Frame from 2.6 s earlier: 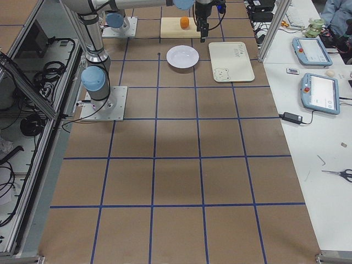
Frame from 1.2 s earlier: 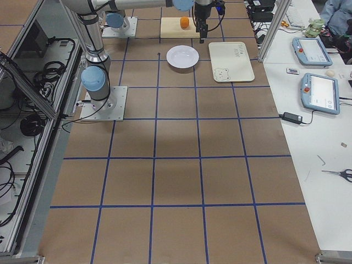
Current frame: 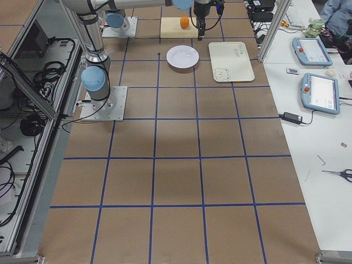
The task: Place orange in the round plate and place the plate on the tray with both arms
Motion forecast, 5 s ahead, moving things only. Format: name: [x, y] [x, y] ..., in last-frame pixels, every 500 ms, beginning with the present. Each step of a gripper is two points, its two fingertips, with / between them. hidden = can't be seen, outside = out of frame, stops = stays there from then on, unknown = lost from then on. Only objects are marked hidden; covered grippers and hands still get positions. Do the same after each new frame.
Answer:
orange: [184, 23] [184, 23] [184, 23] [184, 23] [184, 23] [184, 23] [186, 20] [190, 22] [194, 30] [192, 43] [189, 54]
robot's left gripper: outside outside outside [184, 3]/[186, 9] [184, 14]/[186, 19] [185, 18]/[186, 24] [186, 19]/[187, 24] [193, 15]/[196, 19] [195, 28]/[199, 31] [194, 43]/[198, 46] [190, 46]/[195, 51]

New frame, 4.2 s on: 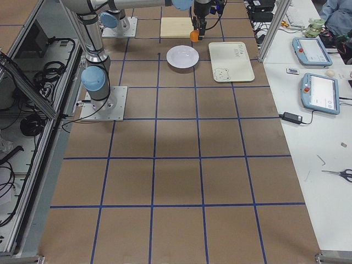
orange: [195, 36] [191, 49] [189, 54] [188, 54] hidden hidden hidden hidden hidden hidden hidden
white round plate: [183, 57] [183, 57] [183, 57] [183, 57] [183, 57] [183, 57] [183, 57] [183, 57] [182, 56] [182, 56] [196, 53]
robot's left gripper: [195, 35]/[199, 37] [191, 48]/[195, 52] [193, 39]/[198, 45] [204, 14]/[207, 20] outside/[204, 5] outside/[201, 0] outside outside/[201, 0] stops
robot's right gripper: [199, 28]/[200, 40] [199, 29]/[200, 40] [199, 30]/[200, 41] [200, 32]/[202, 44] [198, 45]/[199, 58] [188, 55]/[187, 67] [184, 60]/[182, 72] [182, 60]/[180, 71] [181, 63]/[179, 69] [182, 65]/[182, 67] [195, 57]/[195, 59]

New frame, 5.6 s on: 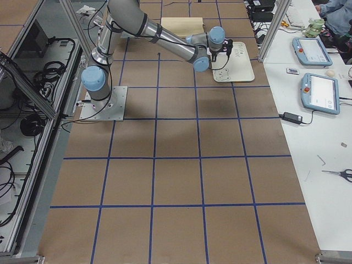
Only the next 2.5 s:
white round plate: [212, 50] [217, 52] [223, 54] [227, 55] stops
robot's right gripper: [214, 54]/[214, 55] [225, 58]/[225, 59] [228, 59]/[227, 65] [238, 53]/[236, 66] [228, 41]/[229, 54] [204, 29]/[206, 41]

